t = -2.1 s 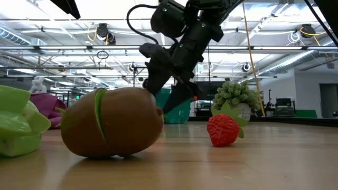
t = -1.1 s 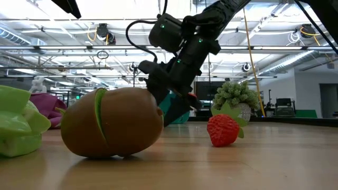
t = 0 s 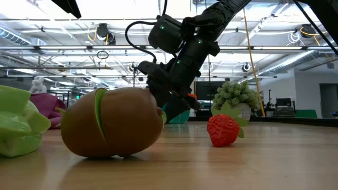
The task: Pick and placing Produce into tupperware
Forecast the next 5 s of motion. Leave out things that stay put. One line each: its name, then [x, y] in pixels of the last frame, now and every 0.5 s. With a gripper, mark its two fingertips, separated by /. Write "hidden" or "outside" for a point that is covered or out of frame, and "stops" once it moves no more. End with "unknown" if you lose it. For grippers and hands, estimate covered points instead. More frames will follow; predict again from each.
small green toy fruit: [156, 118] [155, 118] [153, 118] [147, 74] [153, 48] [161, 59] [169, 79] [174, 90] hidden [174, 117] [174, 117]
robot's left gripper: [80, 18]/[71, 13] [80, 18]/[71, 13] [80, 18]/[71, 13] [80, 19]/[71, 13] [81, 18]/[72, 13] [84, 18]/[77, 13] [87, 22]/[83, 19] [88, 24]/[85, 21] stops
robot's right gripper: [150, 119]/[159, 123] [151, 119]/[158, 123] [148, 118]/[155, 121] [142, 74]/[147, 80] [149, 38]/[152, 43] [156, 63]/[160, 66] [167, 83]/[171, 85] [172, 94]/[175, 95] [170, 98]/[174, 100] [167, 96]/[172, 98] [162, 59]/[167, 63]

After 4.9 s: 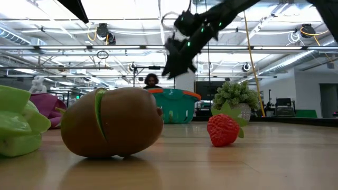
robot's left gripper: [88, 24]/[85, 21] [87, 34]/[82, 25] [97, 68]/[94, 64] [101, 91]/[106, 84] [93, 105]/[98, 100] [98, 106]/[103, 103] [97, 112]/[103, 111] [93, 126]/[98, 126] stops
robot's right gripper: [162, 71]/[167, 75] outside/[169, 5] outside outside stops

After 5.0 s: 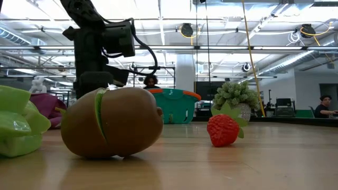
small red toy fruit: hidden hidden [128, 58] [136, 58] hidden hidden hidden hidden hidden hidden hidden
robot's left gripper: [95, 125]/[97, 125] [111, 90]/[114, 88] [130, 59]/[133, 58] [142, 73]/[146, 72] [144, 97]/[148, 97] [143, 99]/[147, 98] [143, 98]/[149, 96] [123, 63]/[128, 57] [84, 62]/[86, 54] [76, 84]/[77, 72] [71, 112]/[72, 106]

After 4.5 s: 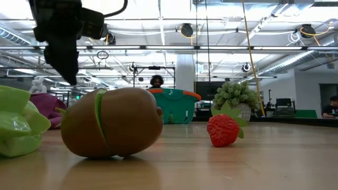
red toy cherry with green stem: [73, 120] [73, 120] [73, 120] [73, 120] hidden hidden hidden hidden [114, 69] [126, 74] [138, 79]
robot's left gripper: [76, 84]/[77, 72] [71, 112]/[72, 106] [75, 119]/[75, 112] [79, 118]/[79, 113] [76, 129]/[75, 128] [76, 130]/[76, 128] [75, 130]/[75, 129] [87, 102]/[86, 101] [115, 73]/[117, 74] [136, 76]/[138, 77] [150, 75]/[154, 74]

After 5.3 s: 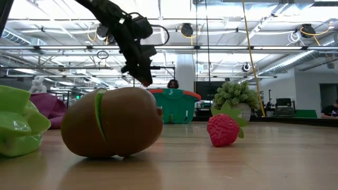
robot's left gripper: [148, 84]/[152, 83] [150, 93]/[154, 92] [146, 100]/[151, 98] [147, 105]/[152, 104] [149, 105]/[153, 104] [150, 103]/[157, 101] [135, 61]/[140, 56] [103, 24]/[107, 14] [72, 20]/outside [34, 43]/outside [7, 47]/outside

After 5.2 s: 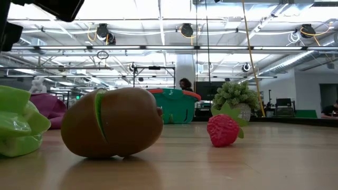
light green toy starfruit: [15, 121] [16, 121] [19, 121] [17, 121] [12, 121] [8, 119] hidden hidden hidden hidden hidden
robot's left gripper: outside outside outside/[3, 83] [7, 109]/[24, 82] outside/[8, 104] [21, 128]/[31, 123] [58, 112]/[67, 112] [22, 67]/[28, 49] outside outside outside

